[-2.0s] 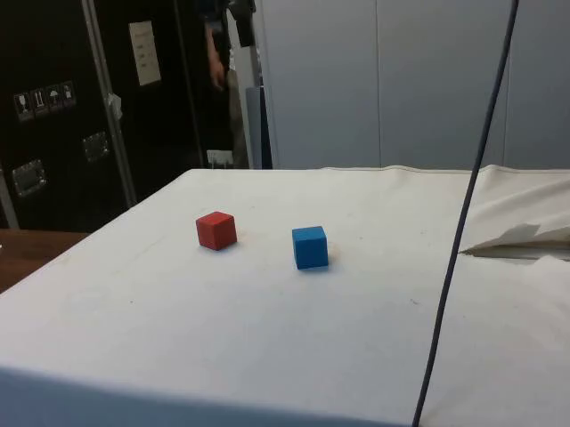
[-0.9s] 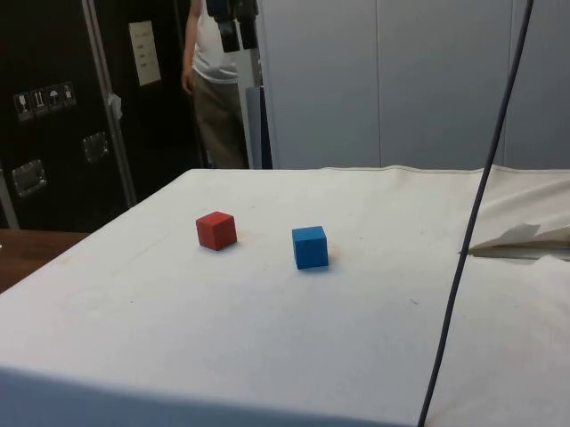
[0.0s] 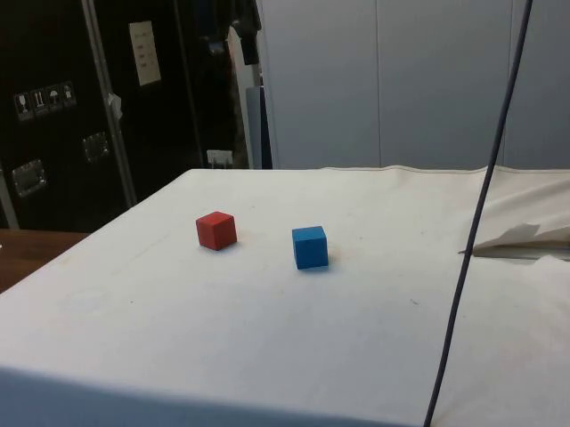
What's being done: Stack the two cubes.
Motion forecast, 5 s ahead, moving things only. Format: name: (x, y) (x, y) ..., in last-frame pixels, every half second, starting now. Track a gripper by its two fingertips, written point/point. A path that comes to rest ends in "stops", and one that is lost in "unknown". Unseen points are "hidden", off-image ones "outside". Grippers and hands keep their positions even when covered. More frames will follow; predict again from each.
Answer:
robot gripper: (220, 69)/(252, 64) (209, 76)/(245, 69) (199, 82)/(239, 74) (195, 93)/(234, 83) (190, 114)/(232, 101) (186, 144)/(227, 129) (191, 169)/(230, 153) (196, 195)/(233, 177) (197, 209)/(234, 191) (196, 217)/(233, 199) (195, 223)/(232, 206)

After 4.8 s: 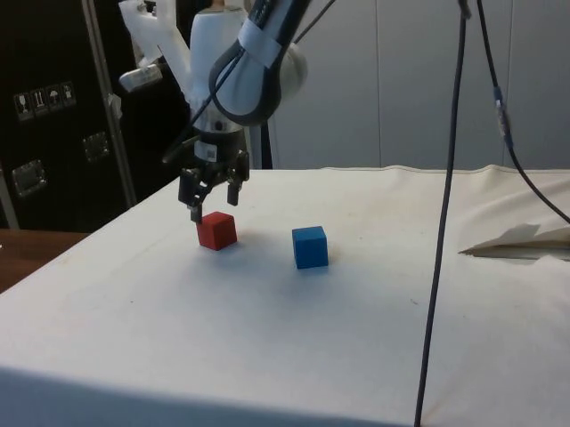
red cube: (216, 230) (216, 230) (216, 230) (216, 230) (218, 229) (219, 220) (218, 197) (217, 175) (231, 169) (251, 170) (276, 181)
robot gripper: (196, 222)/(232, 204) (194, 225)/(232, 209) (193, 230)/(231, 214) (198, 233)/(236, 217) (203, 235)/(232, 220) (205, 227)/(229, 213) (204, 205)/(227, 190) (202, 182)/(226, 168) (217, 176)/(240, 162) (238, 176)/(259, 162) (265, 188)/(284, 172)

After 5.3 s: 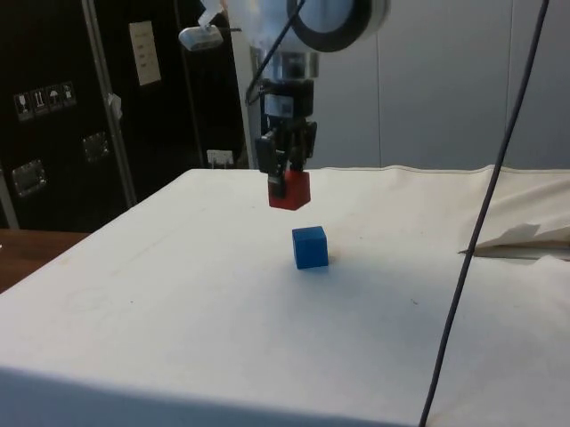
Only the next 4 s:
red cube: (289, 189) (306, 190) (306, 199) (306, 207) (305, 214) (305, 218) stops
robot gripper: (278, 197)/(296, 180) (297, 197)/(313, 181) (296, 206)/(313, 189) (295, 214)/(312, 197) (294, 221)/(312, 203) (293, 224)/(312, 206) (287, 220)/(316, 203) (280, 203)/(309, 186) (269, 185)/(296, 169)

